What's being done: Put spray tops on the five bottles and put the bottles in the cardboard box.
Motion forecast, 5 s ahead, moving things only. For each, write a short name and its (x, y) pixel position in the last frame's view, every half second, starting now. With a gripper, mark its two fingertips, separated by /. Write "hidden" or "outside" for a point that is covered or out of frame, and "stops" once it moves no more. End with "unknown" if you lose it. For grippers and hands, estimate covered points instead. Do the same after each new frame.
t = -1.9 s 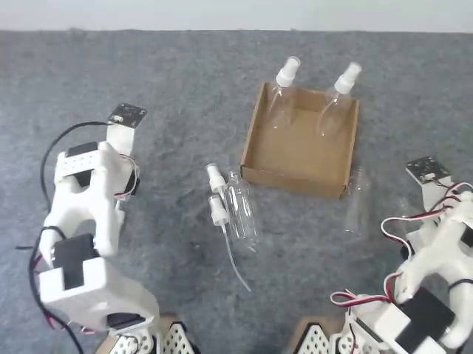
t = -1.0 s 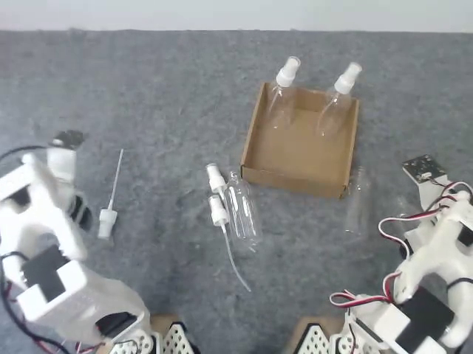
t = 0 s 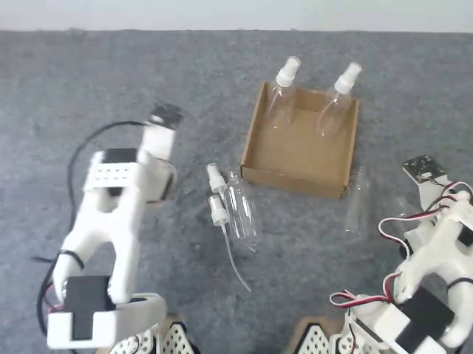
white spray top with tube: hidden (116, 199) (116, 199) (116, 199) (118, 197) (122, 195) (138, 189) (146, 189) (146, 189) (147, 190) (148, 194)
left gripper: (150, 199)/(158, 201) (72, 206)/(80, 208) (101, 201)/(109, 203) (130, 195)/(138, 198) (110, 203)/(118, 208) (102, 225)/(110, 231) (141, 212)/(149, 218) (153, 195)/(161, 204) (160, 186)/(168, 206) (162, 184)/(172, 201) (162, 183)/(172, 193)

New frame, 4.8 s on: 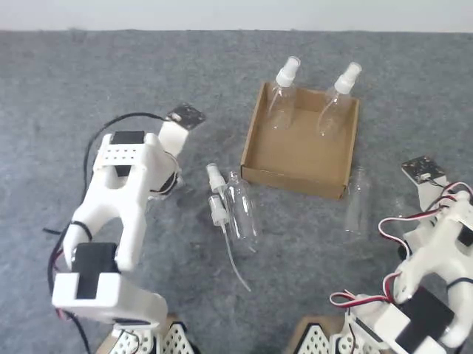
white spray top with tube: (149, 192) (148, 197) (147, 201) (152, 206) (165, 213) (178, 219) (186, 224) stops
left gripper: (161, 184)/(172, 194) (162, 183)/(173, 193) (163, 182)/(173, 191) (167, 182)/(178, 190) (175, 184)/(187, 190) (183, 186)/(197, 190) (188, 187)/(202, 190) stops
right gripper: (401, 256)/(430, 241) (401, 256)/(430, 241) (401, 256)/(430, 241) (401, 256)/(430, 241) (401, 256)/(430, 241) (401, 256)/(430, 241) (402, 256)/(430, 241) (402, 255)/(431, 241) (406, 235)/(437, 222) (401, 233)/(432, 221) (397, 237)/(426, 225)

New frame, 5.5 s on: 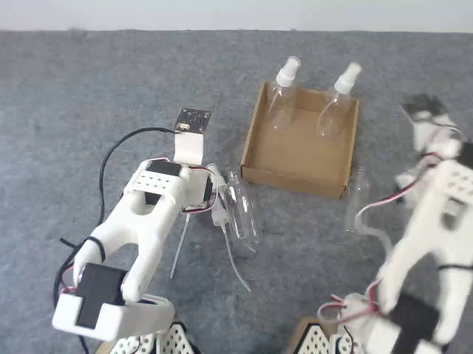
white spray top with tube: (186, 224) (177, 212) (147, 165) (152, 139) (163, 125) (182, 130) (195, 140) (178, 128) (178, 130) (195, 151) (204, 170)
clear plastic bottle: hidden (270, 195) (225, 226) (223, 221) (222, 218) (225, 218) stops
white spray top with tube: (228, 239) (228, 239) (200, 246) (181, 239) (170, 235) stops
left gripper: (188, 189)/(202, 192) (178, 173)/(194, 176) (136, 120)/(155, 118) (130, 95)/(151, 90) (136, 82)/(158, 76) (160, 88)/(181, 82) (177, 100)/(197, 96) (154, 87)/(174, 82) (154, 90)/(175, 84) (176, 115)/(196, 112) (186, 134)/(208, 134)
right gripper: (406, 201)/(436, 189) (262, 208)/(287, 188) (205, 233)/(231, 208) (202, 222)/(229, 197) (201, 215)/(228, 190) (202, 215)/(228, 188) (202, 215)/(228, 187) stops

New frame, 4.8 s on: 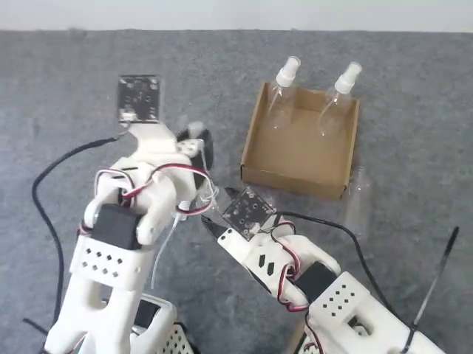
white spray top with tube: (203, 163) (206, 180) (207, 188) (212, 195) (230, 170) (251, 138) (238, 128) (253, 130) (293, 133) (325, 115) (295, 111)
clear plastic bottle: (227, 216) (228, 213) (226, 212) (229, 215) (243, 194) (259, 166) (247, 154) (260, 152) (295, 153) (323, 132) (294, 128)
left gripper: (188, 131)/(208, 129) (182, 140)/(208, 142) (149, 127)/(173, 127) (178, 137)/(193, 138) (183, 152)/(201, 154) (177, 166)/(202, 168) (192, 169)/(240, 194) (197, 172)/(243, 195) (194, 169)/(241, 189) (190, 169)/(218, 178) (180, 163)/(186, 164)
right gripper: (201, 215)/(225, 187) (200, 210)/(225, 183) (198, 209)/(224, 183) (202, 215)/(226, 186) (215, 189)/(244, 163) (231, 154)/(266, 133) (221, 145)/(255, 124) (233, 143)/(268, 125) (267, 141)/(303, 125) (299, 118)/(335, 111) (276, 115)/(308, 110)

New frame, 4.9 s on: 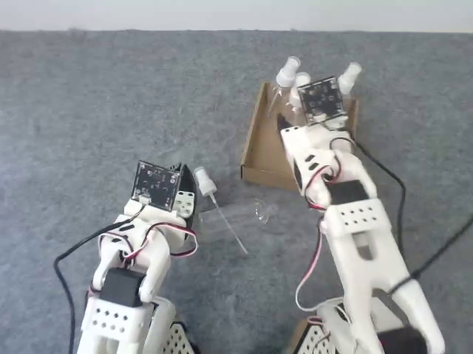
white spray top with tube: (299, 110) (281, 117) (279, 118) stops
clear plastic bottle: (298, 127) (280, 132) (278, 132) stops
left gripper: (180, 163)/(186, 164) (180, 163)/(186, 164) (180, 163)/(186, 164) (180, 163)/(186, 164) (180, 163)/(186, 164) (180, 163)/(186, 165) (181, 163)/(187, 165) (169, 162)/(175, 163) (138, 159)/(144, 159) (107, 155)/(113, 154) (113, 154)/(119, 153)
right gripper: (279, 114)/(311, 108) (263, 122)/(293, 117) (262, 123)/(293, 118) (260, 125)/(292, 119) (258, 127)/(294, 119) (256, 129)/(296, 119) (256, 131)/(297, 119) (251, 149)/(289, 134) (238, 191)/(270, 170) (226, 232)/(251, 206) (228, 237)/(247, 204)

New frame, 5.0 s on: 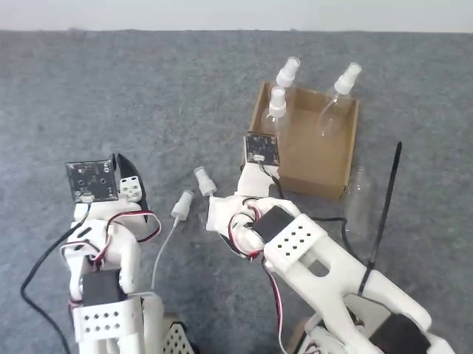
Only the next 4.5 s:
clear plastic bottle: (238, 218) (238, 218) (239, 219) (250, 229) (266, 249) stops
clear plastic bottle: (358, 202) (358, 202) (358, 202) (358, 202) (358, 202) (358, 202) (358, 202) (358, 202) (358, 202) (382, 214)
left gripper: (113, 154)/(119, 153) (113, 154)/(119, 153) (119, 153)/(124, 153) (120, 153)/(125, 153) (120, 153)/(125, 153) (120, 153)/(125, 153) (121, 153)/(126, 153) (126, 152)/(131, 152) stops
right gripper: (228, 237)/(247, 204) (228, 238)/(245, 204) (228, 238)/(245, 206) (235, 231)/(264, 229) (249, 251)/(279, 240) (248, 251)/(280, 238) (266, 223)/(300, 212) (347, 191)/(383, 189) (344, 206)/(376, 206) (370, 225)/(398, 228)

